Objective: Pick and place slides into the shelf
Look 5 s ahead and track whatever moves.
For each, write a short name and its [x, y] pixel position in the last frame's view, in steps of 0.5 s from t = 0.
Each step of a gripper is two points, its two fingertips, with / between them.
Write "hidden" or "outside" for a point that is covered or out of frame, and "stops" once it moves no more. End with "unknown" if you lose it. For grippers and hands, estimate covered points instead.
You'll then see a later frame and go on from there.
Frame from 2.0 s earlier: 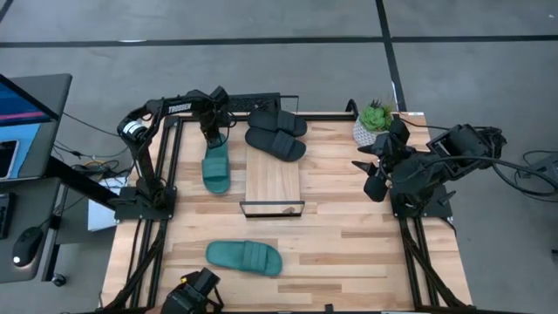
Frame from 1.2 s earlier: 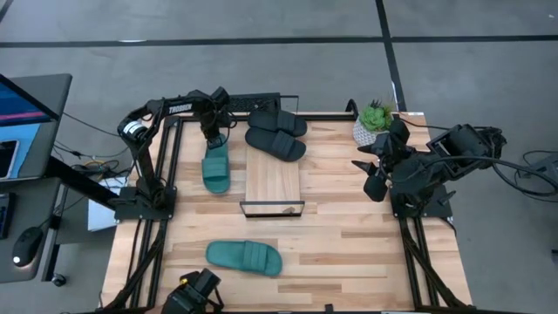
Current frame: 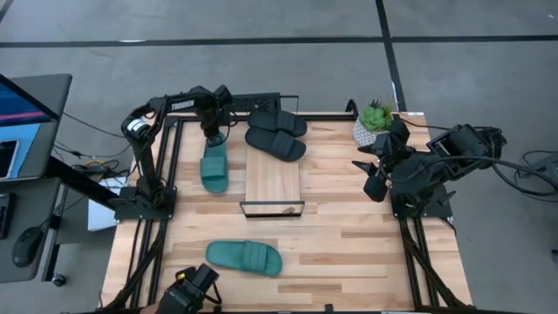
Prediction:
green slide sandal: [214, 163] [213, 162] [213, 160] [210, 161] [212, 143] [219, 132] [234, 128] [253, 127] [259, 142] [266, 157] [272, 169]
robot's left gripper: [211, 136]/[211, 136] [200, 138]/[200, 138] [201, 134]/[201, 134] [195, 135]/[195, 135] [191, 118]/[191, 118] [189, 111]/[189, 111] [196, 101]/[196, 101] [217, 112]/[217, 112] [229, 133]/[229, 133] [232, 151]/[232, 151] [236, 164]/[236, 164]
robot's right gripper: [353, 162]/[358, 150] [353, 164]/[358, 152] [353, 164]/[358, 152] [353, 164]/[358, 152] [353, 164]/[358, 152] [353, 165]/[358, 152] [355, 172]/[358, 159] [357, 178]/[359, 165] [359, 184]/[360, 171] stops

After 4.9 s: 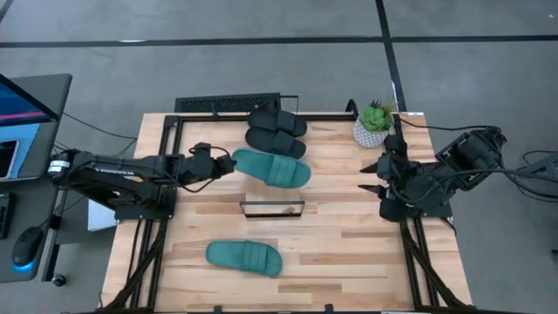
green slide sandal: [271, 168] [276, 177] [280, 189] [279, 194] [277, 197] stops
robot's left gripper: [235, 162]/[235, 162] [239, 171]/[239, 171] [245, 186]/[245, 186] [245, 200]/[245, 200] [244, 207]/[244, 207] [242, 210]/[242, 210] [241, 211]/[243, 211] [240, 210]/[244, 211] [235, 208]/[243, 209] [232, 209]/[241, 210] [218, 205]/[228, 206]
robot's right gripper: [359, 186]/[361, 173] [361, 192]/[363, 179] [367, 203]/[367, 190] [370, 209]/[370, 195] stops

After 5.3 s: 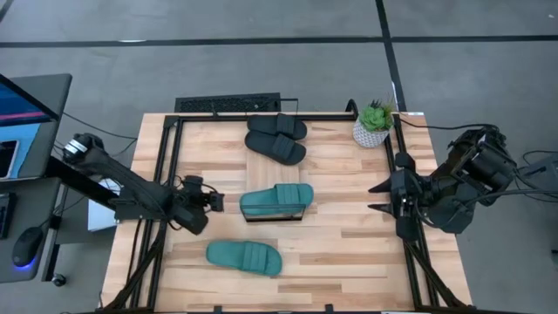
robot's left gripper: [214, 193]/[223, 194] [201, 157]/[206, 162] [190, 162]/[185, 175] [200, 225]/[190, 238] [190, 229]/[185, 241] [194, 226]/[192, 237] [214, 230]/[219, 234] [232, 248]/[239, 250] [246, 254]/[252, 260] [245, 246]/[252, 252] [243, 249]/[251, 254]
robot's right gripper: [369, 206]/[369, 192] [361, 190]/[363, 176] [355, 147]/[361, 135] [354, 139]/[362, 128] [354, 154]/[361, 143] [355, 156]/[362, 146] [355, 168]/[360, 157] [355, 170]/[360, 158] [358, 178]/[360, 165] [360, 181]/[362, 168] [362, 181]/[364, 168]

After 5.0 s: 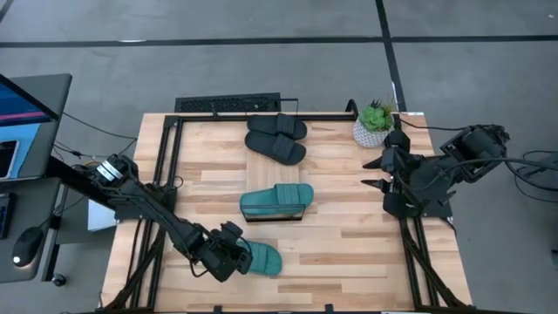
green slide sandal: [244, 257] [248, 258] [250, 259] [250, 259] [242, 261] [235, 249] [231, 201] [235, 154] [236, 143] [237, 147] [240, 155]
robot's left gripper: [243, 249]/[251, 254] [248, 257]/[255, 263] [255, 260]/[260, 263] [258, 261]/[258, 261] [251, 265]/[251, 265] [244, 251]/[244, 251] [247, 204]/[247, 204] [245, 158]/[245, 158] [245, 140]/[245, 140] [249, 153]/[249, 153] [252, 159]/[252, 159]
robot's right gripper: [362, 181]/[364, 168] [362, 181]/[363, 168] [362, 181]/[363, 168] [362, 181]/[363, 168] [362, 181]/[363, 168] [362, 181]/[363, 168] [367, 177]/[368, 163] [367, 168]/[369, 155] [363, 151]/[367, 140] stops

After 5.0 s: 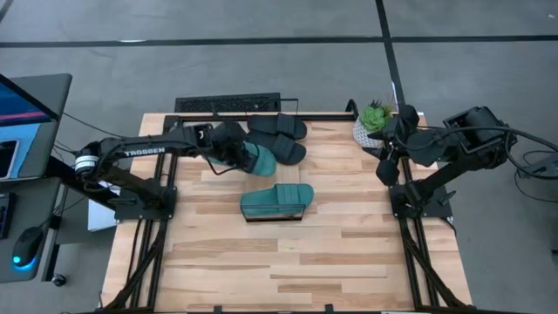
green slide sandal: [240, 155] [248, 162] [261, 167] [269, 168] [272, 170] [274, 172] [276, 174] stops
robot's left gripper: [252, 159]/[252, 159] [261, 166]/[261, 166] [275, 171]/[275, 171] [281, 170]/[281, 170] [284, 173]/[284, 173] [286, 180]/[287, 180] [281, 181]/[286, 182] [277, 184]/[286, 188] [274, 162]/[281, 169] [239, 131]/[241, 141] [208, 134]/[208, 135]
robot's right gripper: [363, 149]/[368, 137] [363, 153]/[367, 142] [364, 157]/[367, 145] [364, 158]/[367, 146] [364, 158]/[367, 146] [364, 159]/[367, 147] [364, 159]/[367, 147] [364, 159]/[367, 147] [363, 151]/[367, 139] [356, 150]/[360, 138] [342, 133]/[344, 128]

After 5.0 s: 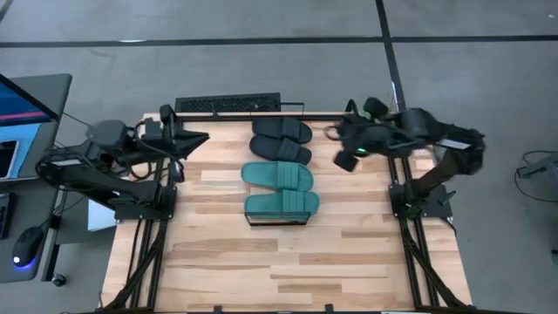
robot's left gripper: [208, 134]/[208, 135] [181, 129]/[181, 130] [175, 120]/[175, 121] stops
robot's right gripper: [342, 133]/[344, 128] [328, 121]/[328, 121] [319, 136]/[319, 136] [311, 142]/[311, 142] [303, 150]/[303, 150] [302, 151]/[302, 151] [299, 152]/[299, 152] [301, 154]/[301, 154] [303, 150]/[303, 150] [310, 135]/[310, 135] [303, 129]/[303, 129]

